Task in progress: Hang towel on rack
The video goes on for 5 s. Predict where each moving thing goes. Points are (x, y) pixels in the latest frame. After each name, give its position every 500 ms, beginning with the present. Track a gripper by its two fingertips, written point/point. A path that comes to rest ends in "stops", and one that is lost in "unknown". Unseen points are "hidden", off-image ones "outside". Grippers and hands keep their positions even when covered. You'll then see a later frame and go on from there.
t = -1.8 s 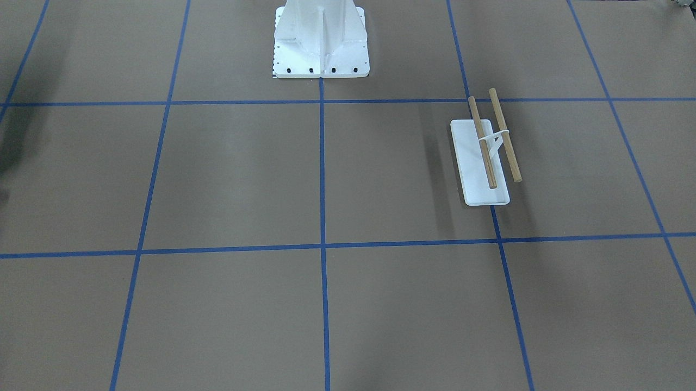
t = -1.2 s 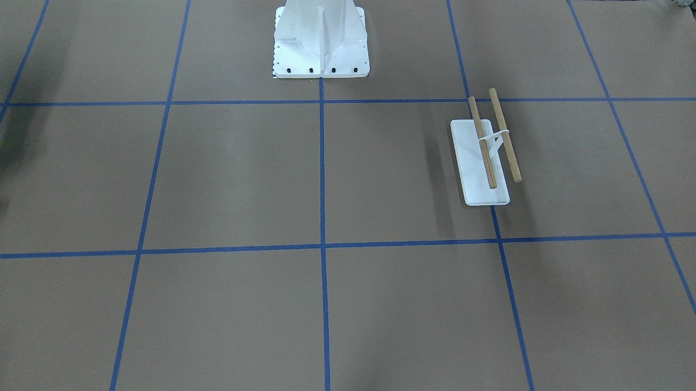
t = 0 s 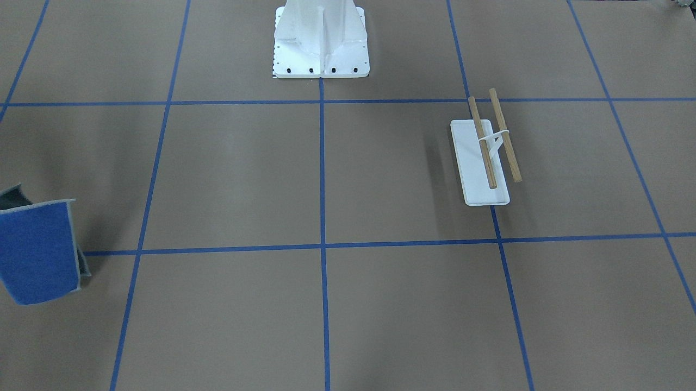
blue towel: (38, 248) (131, 231) (196, 221) (258, 212) (300, 203) (315, 191) (326, 176) (333, 172) (340, 169) (349, 167) (373, 170)
robot's left gripper: outside outside/(669, 189) (562, 190)/(539, 191) (438, 183)/(416, 191) (380, 160)/(357, 171) (355, 151)/(332, 161) (351, 150)/(329, 160) (351, 152)/(330, 161) (340, 158)/(336, 160) (341, 158)/(340, 158) (367, 157)/(366, 158)
robot's right gripper: outside (90, 207)/(89, 207) (203, 185)/(202, 185) (264, 174)/(263, 175) (293, 161)/(292, 162) (316, 148)/(315, 148) (327, 130)/(326, 130) (333, 118)/(332, 119) (333, 118)/(332, 118) (330, 110)/(316, 117) (308, 83)/(263, 106)

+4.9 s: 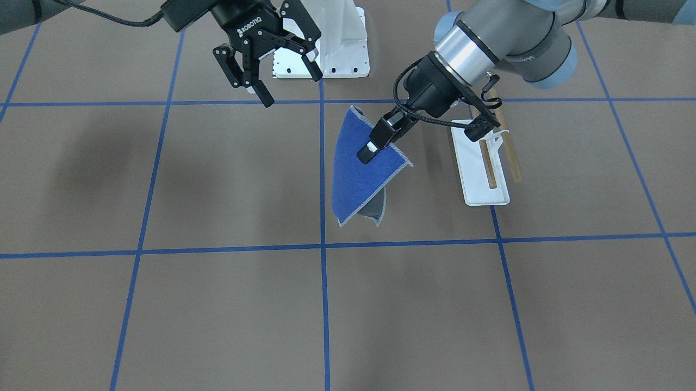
blue towel: (367, 171) (415, 169) (463, 167) (489, 168) (497, 170) (504, 173) (505, 175) (498, 177) stops
robot's left gripper: (361, 159)/(360, 159) (418, 148)/(417, 148) (465, 147)/(464, 146) (499, 151)/(498, 150) (517, 154)/(516, 154) (534, 159)/(534, 159) (546, 167)/(535, 163) (604, 175)/(570, 165) outside/(663, 166) outside outside
robot's right gripper: (315, 82)/(272, 105) (246, 124)/(196, 136) (169, 174)/(114, 181) (77, 196)/(18, 208) (25, 201)/outside (21, 201)/outside (20, 198)/outside outside outside outside outside

